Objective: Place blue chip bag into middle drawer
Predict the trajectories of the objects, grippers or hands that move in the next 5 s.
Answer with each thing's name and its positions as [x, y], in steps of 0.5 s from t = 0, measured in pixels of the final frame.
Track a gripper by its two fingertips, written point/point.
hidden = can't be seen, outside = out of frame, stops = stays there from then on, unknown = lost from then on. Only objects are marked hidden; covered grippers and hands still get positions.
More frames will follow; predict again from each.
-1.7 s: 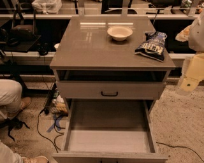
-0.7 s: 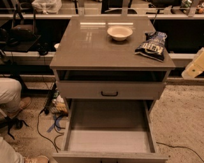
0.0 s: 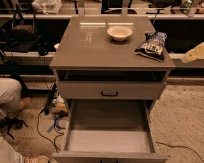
blue chip bag: [153, 46] [153, 46] [153, 46] [153, 46] [153, 46] [153, 46] [159, 44] [167, 45] [169, 54] [169, 68] [168, 90]
yellow-fingered robot gripper: [183, 60]/[199, 53] [174, 52]/[188, 47] [163, 48]/[176, 42] [151, 46]/[164, 40] [144, 46]/[157, 39] [148, 47]/[155, 41] [155, 46]/[160, 41] [164, 46]/[168, 42] [166, 56]/[171, 51] [166, 69]/[171, 64] [166, 91]/[171, 87]

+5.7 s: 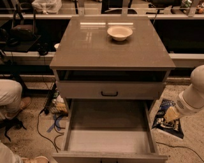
blue chip bag: [168, 119] [153, 137] [142, 145] [136, 146] [132, 143] [128, 140] [128, 139] [129, 142] [130, 139] stops
yellow-fingered robot gripper: [165, 119]/[171, 116] [151, 136]/[157, 134] [141, 143]/[148, 142] [135, 144]/[142, 143] [131, 141]/[138, 140] [128, 138]/[135, 137] [127, 137]/[134, 136] [127, 131]/[143, 136] [134, 122]/[160, 130] [148, 112]/[175, 120] [163, 101]/[190, 110]

